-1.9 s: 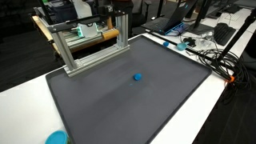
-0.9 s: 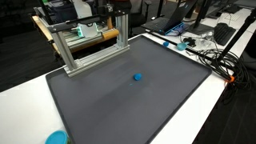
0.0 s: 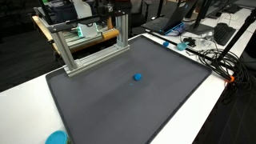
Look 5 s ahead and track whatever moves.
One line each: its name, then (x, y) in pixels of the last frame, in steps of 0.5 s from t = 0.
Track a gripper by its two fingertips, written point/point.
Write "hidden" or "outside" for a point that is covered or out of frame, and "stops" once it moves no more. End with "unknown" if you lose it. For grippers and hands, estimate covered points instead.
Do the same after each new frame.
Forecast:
wooden dough roller: (110, 28) (110, 28) (110, 28) (110, 28) (110, 28) (111, 28) (111, 28) (111, 28) (113, 29) (122, 34) (126, 40)
gripper: (101, 3)/(115, 0) (101, 7)/(115, 5) (100, 9)/(114, 7) (102, 9)/(116, 7) (104, 11)/(114, 9) (103, 11)/(114, 9) (105, 11)/(114, 9) (105, 11)/(111, 10) (107, 11)/(114, 9) (115, 10)/(124, 9) (122, 22)/(131, 21)

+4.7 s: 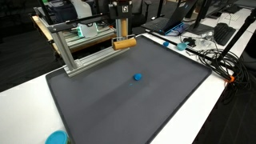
wooden dough roller: (124, 35) (127, 43) (133, 53) (140, 60) (139, 64) (138, 64) (138, 61) (138, 57) (137, 59) (137, 62) (137, 63)
gripper: (118, 13)/(127, 12) (122, 22)/(131, 21) (129, 35)/(137, 33) (138, 45)/(145, 43) (136, 48)/(144, 46) (135, 49)/(143, 47) (132, 45)/(139, 42) (133, 40)/(140, 38) (132, 42)/(139, 40) (133, 47)/(140, 44) (132, 48)/(139, 45)

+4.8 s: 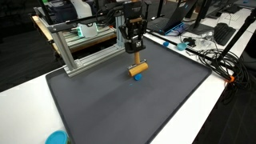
wooden dough roller: (137, 62) (136, 65) (136, 66) (137, 67) (138, 68) stops
gripper: (133, 47)/(140, 45) (131, 49)/(138, 47) (131, 51)/(138, 49) (132, 52)/(139, 50) (135, 55)/(142, 52) (136, 57)/(143, 54) (135, 56)/(142, 53) stops

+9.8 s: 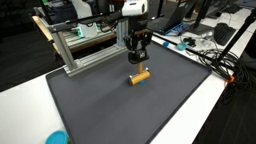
wooden dough roller: (140, 71) (140, 71) (140, 71) (143, 74) (154, 72) (150, 51) (144, 58) (138, 66) (137, 68) stops
gripper: (136, 57)/(143, 55) (135, 57)/(143, 55) (136, 58)/(143, 55) (139, 60)/(146, 57) (151, 55)/(159, 52) (144, 30)/(152, 27) (133, 47)/(140, 44) (132, 51)/(139, 49) (133, 55)/(140, 52) stops

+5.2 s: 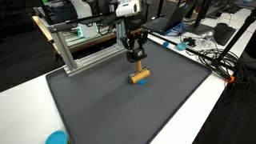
wooden dough roller: (139, 70) (143, 73) (148, 79) (143, 72) (137, 66) (135, 61) (136, 56) (133, 49) (134, 50) (138, 58) (140, 63)
gripper: (134, 56)/(141, 53) (137, 59)/(144, 56) (141, 64)/(149, 61) (149, 49)/(155, 45) (134, 42)/(139, 40) (135, 44)/(140, 42) (139, 35)/(140, 32) (133, 33)/(131, 28) (136, 33)/(133, 28) (142, 37)/(135, 34) (143, 46)/(137, 43)

